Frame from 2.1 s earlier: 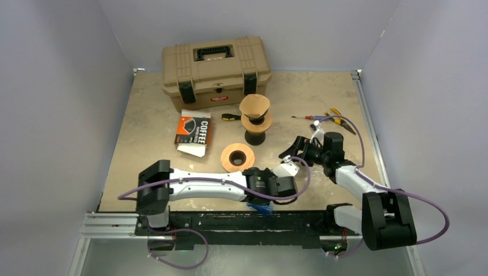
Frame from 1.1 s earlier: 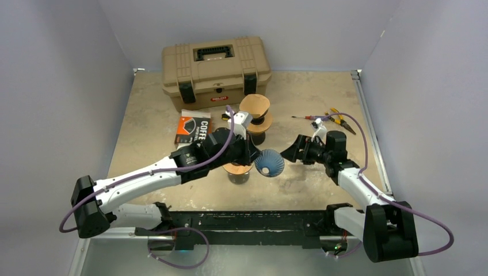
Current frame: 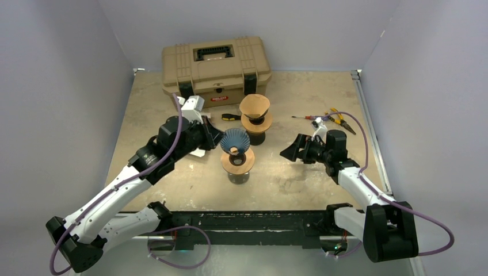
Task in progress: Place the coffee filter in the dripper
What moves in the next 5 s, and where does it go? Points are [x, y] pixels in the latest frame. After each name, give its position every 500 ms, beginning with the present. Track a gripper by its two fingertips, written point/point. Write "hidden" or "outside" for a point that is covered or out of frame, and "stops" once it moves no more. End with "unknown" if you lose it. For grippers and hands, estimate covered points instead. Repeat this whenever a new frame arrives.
blue ribbed dripper: [235, 142] [238, 150] stops
robot's left gripper: [224, 133]/[225, 133] [228, 142]/[228, 142] [228, 142]/[229, 142] [228, 145]/[229, 145] [227, 145]/[231, 145] [220, 147]/[228, 148] [218, 145]/[226, 146] [222, 149]/[226, 150] stops
robot's right gripper: [281, 153]/[294, 154] [281, 152]/[295, 154] [281, 152]/[295, 153] [282, 152]/[295, 153] [282, 151]/[295, 153] [281, 141]/[293, 139] [262, 150]/[271, 147] [253, 152]/[260, 150] [249, 151]/[256, 148] [247, 152]/[252, 150] [247, 151]/[251, 150]

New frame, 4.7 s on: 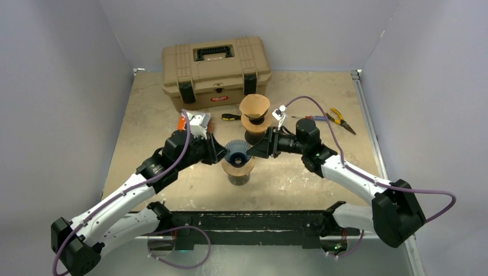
robot's left gripper: [226, 150]/[229, 150] [225, 150]/[229, 150] [221, 142]/[235, 144] [220, 135]/[238, 137] [204, 121]/[223, 118] [192, 146]/[205, 136] [196, 163]/[203, 152] [198, 158]/[202, 148] [199, 155]/[201, 150] stops
robot's right gripper: [247, 152]/[251, 150] [246, 150]/[251, 149] [246, 147]/[254, 143] [246, 147]/[255, 142] [247, 148]/[257, 142] stops

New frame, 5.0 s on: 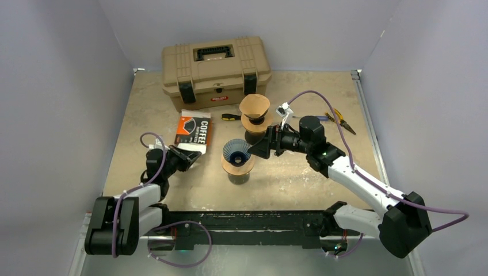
white paper coffee filter: [191, 148] [191, 146] [191, 142] [189, 133] [191, 124] [211, 118] [224, 115] [230, 117] [241, 117] [237, 140] [227, 162]
robot's left gripper: [200, 153]/[200, 152] [199, 150]/[199, 149] [198, 143]/[198, 143] [195, 130]/[195, 129] [197, 122]/[197, 122] [218, 119]/[219, 119] [235, 117]/[235, 117] [233, 124]/[234, 124] [254, 135]/[254, 136] [239, 135]/[239, 136] [225, 125]/[234, 130]
robot's right gripper: [248, 150]/[259, 144] [249, 150]/[259, 144] [249, 149]/[260, 144] [249, 146]/[261, 140] [251, 144]/[264, 137] [251, 143]/[264, 137] [253, 139]/[264, 132] [254, 137]/[267, 129] [262, 129]/[276, 123] [263, 133]/[275, 127] [261, 133]/[274, 128]

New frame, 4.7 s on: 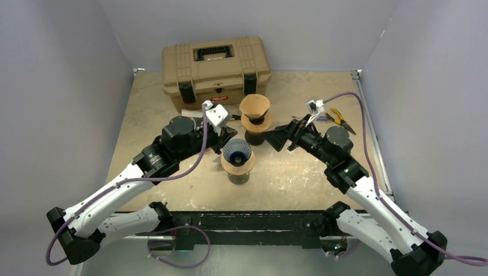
robot's left gripper: [237, 131]/[237, 131] [210, 128]/[227, 132] [194, 138]/[209, 135] [205, 163]/[215, 154] [212, 162]/[218, 152] [218, 163]/[223, 154] [220, 159]/[221, 158] [221, 160]/[224, 157] [211, 161]/[221, 160] [218, 161]/[227, 162] [222, 159]/[230, 162]

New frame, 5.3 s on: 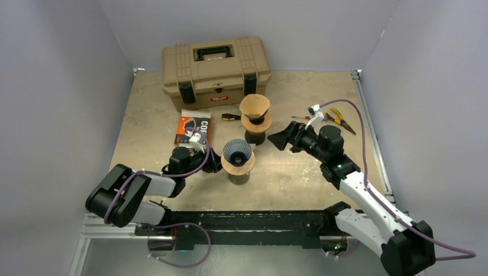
robot's left gripper: [221, 158]/[228, 160] [224, 159]/[232, 163] [226, 157]/[232, 160] [230, 155]/[231, 156] [223, 150]/[230, 154] [220, 151]/[227, 154] [220, 149]/[226, 152] [219, 149]/[224, 151] [217, 147]/[224, 150] [214, 148]/[226, 157] [216, 144]/[228, 156]
robot's right gripper: [268, 136]/[283, 136] [263, 150]/[272, 153] [261, 151]/[268, 154] [263, 149]/[270, 151] [262, 152]/[271, 155] [258, 150]/[265, 153] [258, 150]/[260, 155] [258, 155]/[258, 157] stops

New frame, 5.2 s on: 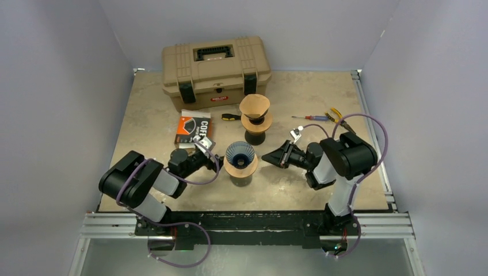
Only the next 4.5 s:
white paper coffee filter: hidden hidden hidden hidden hidden hidden hidden [242, 149] [229, 134] [205, 108]
robot's left gripper: [217, 143]/[229, 156] [221, 146]/[230, 157] [223, 149]/[231, 159] [228, 153]/[230, 155] [228, 153]/[229, 154] [223, 145]/[233, 158] [230, 142]/[237, 152] [235, 151]/[235, 151] [225, 150]/[225, 150] [199, 120]/[200, 120]
robot's right gripper: [262, 156]/[262, 157] [264, 155]/[265, 156] [265, 153]/[266, 154] [265, 153]/[267, 153] [266, 148]/[270, 149] [266, 148]/[273, 148] [266, 148]/[273, 148] [266, 148]/[273, 148] [266, 146]/[275, 146] [271, 133]/[284, 130]

